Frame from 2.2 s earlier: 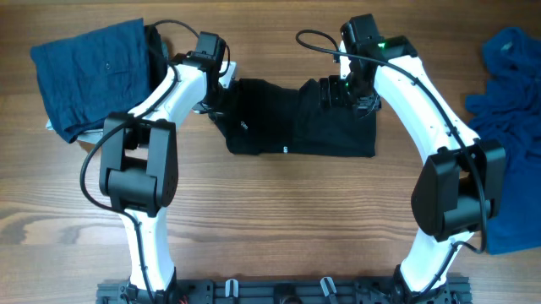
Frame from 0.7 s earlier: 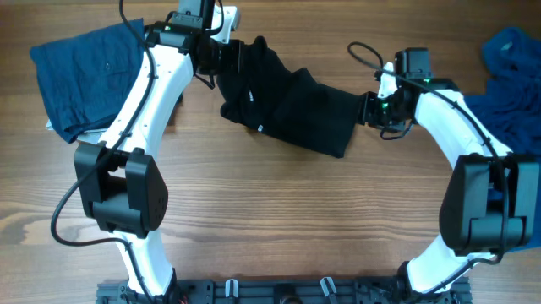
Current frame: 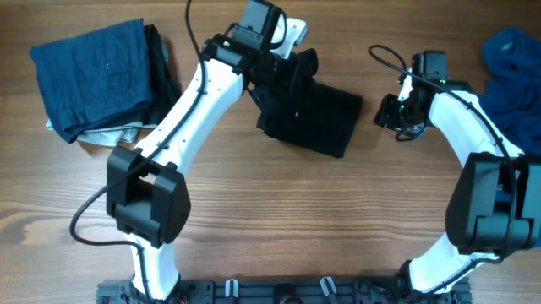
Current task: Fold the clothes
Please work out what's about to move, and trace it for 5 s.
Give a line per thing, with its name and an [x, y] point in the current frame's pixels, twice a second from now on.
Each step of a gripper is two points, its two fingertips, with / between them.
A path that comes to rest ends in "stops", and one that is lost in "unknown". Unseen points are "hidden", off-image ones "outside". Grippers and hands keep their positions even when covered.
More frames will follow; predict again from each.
black garment with white logo: [308, 111] [318, 116] [320, 122] [317, 120] [314, 117] stops
robot's left gripper: [299, 74]/[299, 75] [329, 83]/[330, 84] [340, 95]/[363, 111] [256, 39]/[258, 40] [201, 54]/[202, 54] [197, 57]/[200, 57] [196, 58]/[201, 58] [231, 63]/[231, 63] [290, 102]/[290, 102] [330, 141]/[330, 141] [328, 147]/[328, 147]
robot's right gripper: [377, 120]/[395, 126] [385, 127]/[403, 134] [382, 120]/[404, 128] [359, 86]/[360, 86] [258, 107]/[258, 107] [278, 105]/[278, 105] [327, 118]/[328, 118] [336, 95]/[336, 95] [331, 94]/[331, 94] [334, 104]/[334, 104] [341, 103]/[341, 103]

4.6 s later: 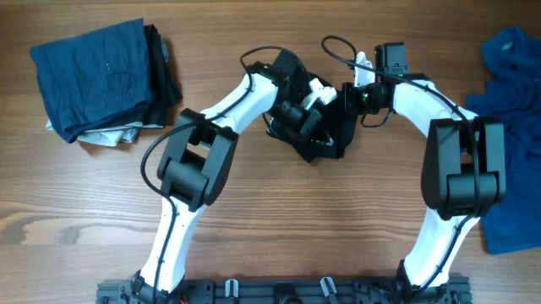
black garment with white logo: [313, 117] [313, 117] [314, 117] [316, 117] [304, 119] [282, 121] [260, 123] [260, 123] [258, 116] [250, 101] [249, 102]
robot's left gripper: [333, 143]/[333, 143] [328, 147]/[328, 147] [327, 83]/[329, 83] [326, 132]/[326, 132] [310, 151]/[310, 151] [206, 115]/[220, 119] [236, 92]/[275, 87] [277, 138]/[301, 131] [283, 160]/[286, 160] [230, 144]/[235, 145] [205, 89]/[247, 86]
robot's right gripper: [334, 104]/[334, 104] [342, 103]/[343, 103] [402, 54]/[436, 63] [417, 56]/[453, 68] stops

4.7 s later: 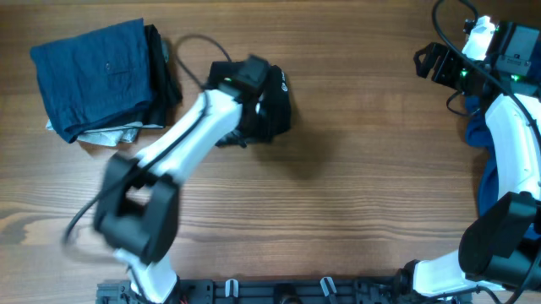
black garment with white logo: [249, 101] [249, 102] [249, 102] [249, 102] [249, 102] [251, 94] [219, 59] [150, 29] [110, 31] [113, 46] [90, 58]
robot's left gripper: [237, 134]/[266, 137] [209, 98]/[248, 92] [212, 119]/[249, 113] [214, 127]/[248, 121] [236, 124]/[237, 124] [235, 108]/[237, 108] [219, 55]/[221, 55] [117, 26]/[120, 26] [94, 29]/[96, 29] [105, 57]/[107, 57] [69, 80]/[71, 79]

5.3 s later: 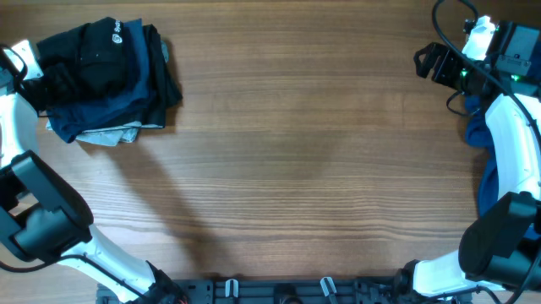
robot's left gripper: [48, 93]/[78, 78] [13, 26]/[13, 25] [67, 81]/[67, 81] [52, 41]/[52, 41] [124, 66]/[124, 66] [69, 21]/[69, 21] [71, 69]/[71, 69] [109, 9]/[114, 4] [172, 20]/[204, 5] stops
robot's right gripper: [418, 56]/[454, 68] [418, 56]/[454, 68] [418, 56]/[454, 68] [418, 56]/[454, 68] [418, 56]/[454, 68] [418, 56]/[454, 68] [418, 56]/[454, 68] [418, 56]/[454, 68] [418, 56]/[454, 68] [417, 56]/[454, 68] [409, 38]/[464, 31]

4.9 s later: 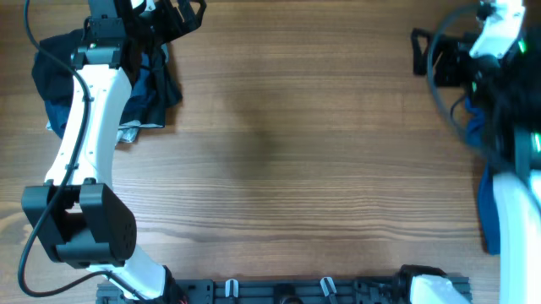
robot's left gripper: [171, 20]/[204, 5] [171, 20]/[204, 5] [171, 20]/[203, 5] [171, 20]/[203, 5] [171, 20]/[203, 5] [171, 20]/[204, 5] [171, 20]/[203, 5] [164, 37]/[199, 21] [106, 108]/[159, 114] [144, 147]/[184, 147] [136, 158]/[174, 151]
robot's right gripper: [414, 32]/[465, 32] [429, 226]/[498, 187] [391, 161]/[445, 144] [395, 148]/[437, 146] [393, 151]/[433, 155] stops

